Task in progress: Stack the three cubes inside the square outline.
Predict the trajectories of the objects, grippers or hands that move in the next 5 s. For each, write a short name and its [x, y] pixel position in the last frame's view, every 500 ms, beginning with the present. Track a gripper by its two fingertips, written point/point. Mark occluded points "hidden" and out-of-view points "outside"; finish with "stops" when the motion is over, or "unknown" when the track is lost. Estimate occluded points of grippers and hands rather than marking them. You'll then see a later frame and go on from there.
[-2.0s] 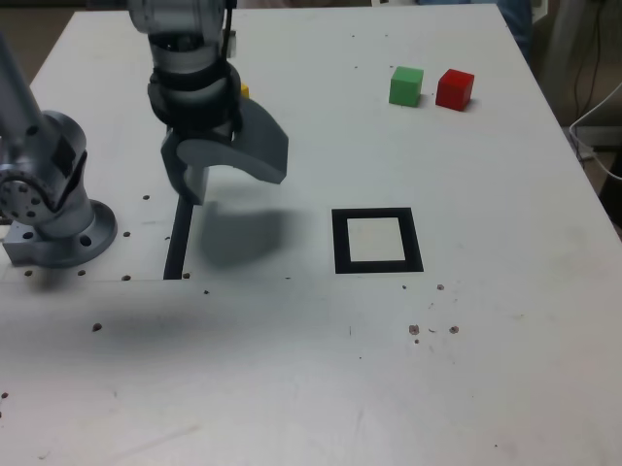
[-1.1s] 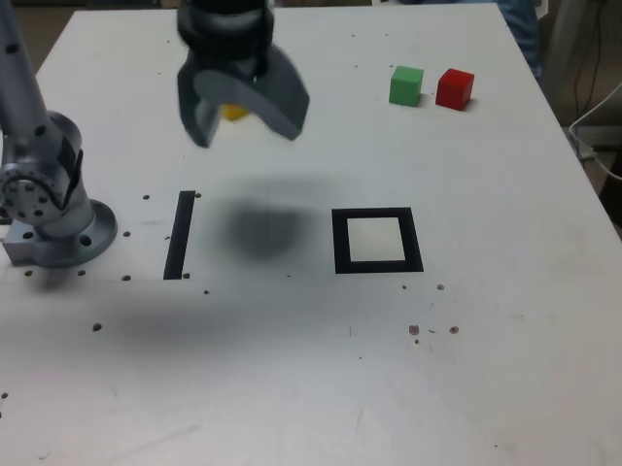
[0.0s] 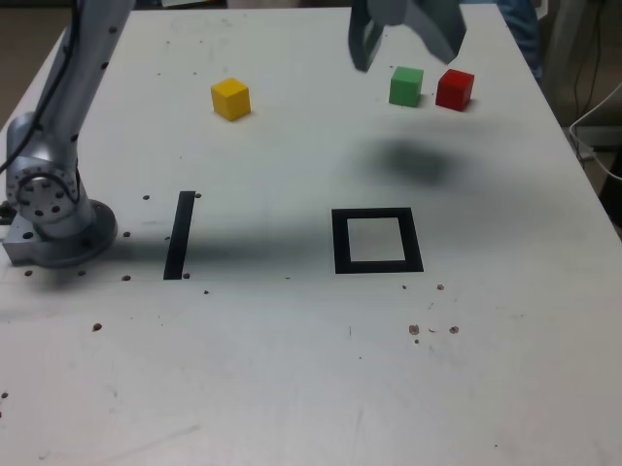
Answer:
red cube: [455, 89] [455, 89] [455, 89] [455, 89] [455, 89] [455, 89] [455, 89] [455, 89] [455, 89] [430, 85] [384, 125]
gripper: [447, 87]/[372, 65] [463, 65]/[395, 39] [489, 85]/[423, 61] [500, 97]/[435, 75] [498, 113]/[435, 90] [492, 115]/[436, 94] [480, 113]/[440, 98] [461, 103]/[443, 97] [458, 101]/[448, 98] [432, 98]/[421, 95] [403, 133]/[391, 131]

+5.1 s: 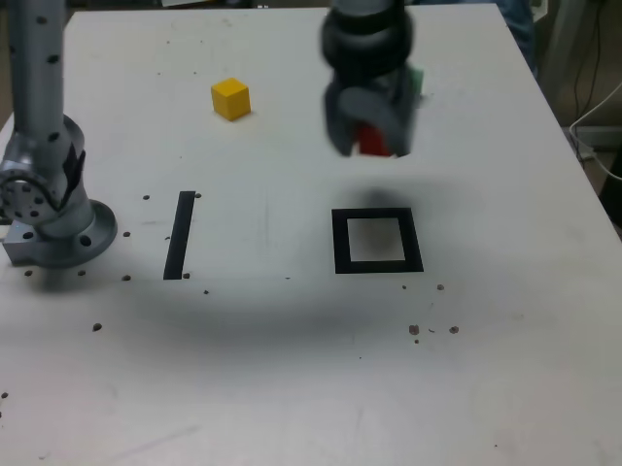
red cube: [375, 133] [372, 171] [368, 208] [374, 214] [369, 227] stops
gripper: [379, 144]/[368, 143] [338, 220]/[326, 219] [362, 232]/[348, 232] [376, 228]/[358, 227] [397, 243]/[352, 241] [429, 243]/[347, 238] [396, 199]/[312, 191] [344, 141]/[267, 130] [289, 97]/[221, 93] [264, 68]/[208, 76] [253, 79]/[204, 88]

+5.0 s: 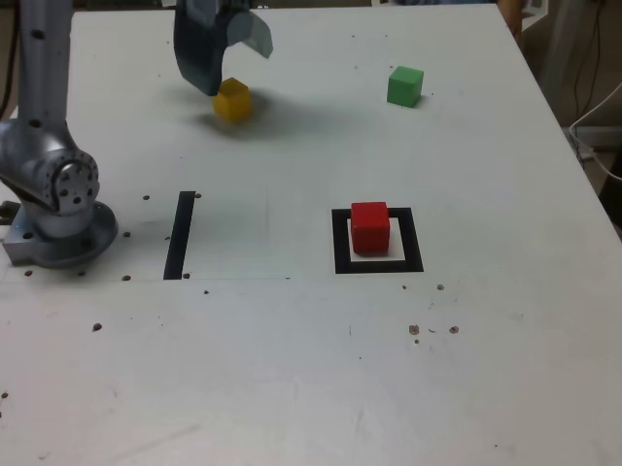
yellow cube: [230, 99] [230, 99] [232, 99] [231, 102] [241, 100] [286, 109] [324, 136] [352, 167] [358, 188] [363, 197] [369, 203]
gripper: [253, 79]/[204, 88] [247, 98]/[208, 105] [243, 105]/[218, 111] [227, 110]/[218, 112] [229, 111]/[219, 112] [281, 119]/[269, 118] [325, 147]/[310, 145] [351, 180]/[336, 179] [354, 203]/[339, 202] [369, 211]/[339, 208] [397, 214]/[348, 210]

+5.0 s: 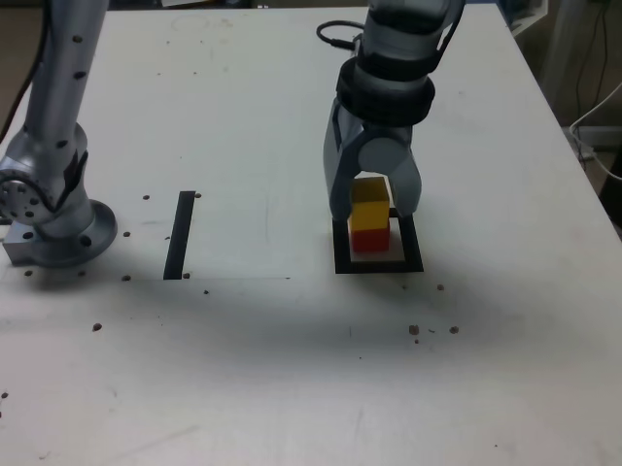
green cube: hidden hidden [405, 86] [405, 86] [405, 86] [405, 86] [405, 86] [405, 86] [404, 85] [403, 71] [389, 57]
gripper: [397, 214]/[348, 210] [429, 213]/[346, 206] [410, 181]/[326, 173] [402, 125]/[325, 108] [424, 88]/[355, 67] [439, 97]/[380, 73] [427, 102]/[382, 84] [409, 98]/[393, 93] [394, 92]/[393, 92] [396, 74]/[396, 74] [373, 65]/[373, 65]

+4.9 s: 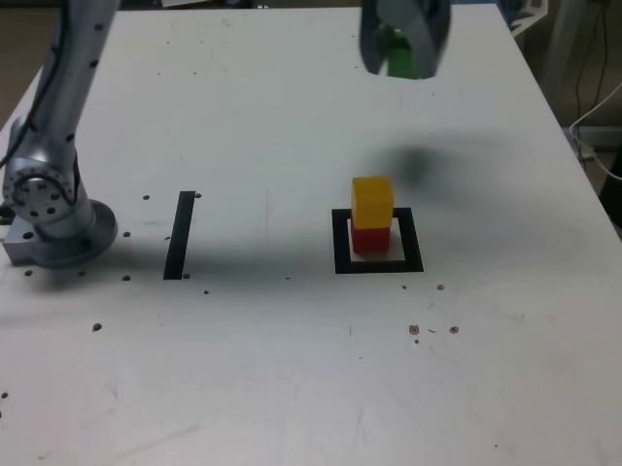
green cube: [405, 56] [350, 79] [343, 128] [362, 157] [368, 163] [366, 169] [366, 172] [368, 173] stops
gripper: [394, 65]/[394, 65] [333, 83]/[333, 83] [330, 142]/[330, 142] [349, 171]/[349, 171] [359, 178]/[356, 178] [373, 187]/[355, 185] [438, 197]/[349, 184] [436, 185]/[343, 172] [409, 160]/[312, 150] [294, 163]/[202, 147] [238, 208]/[153, 192]

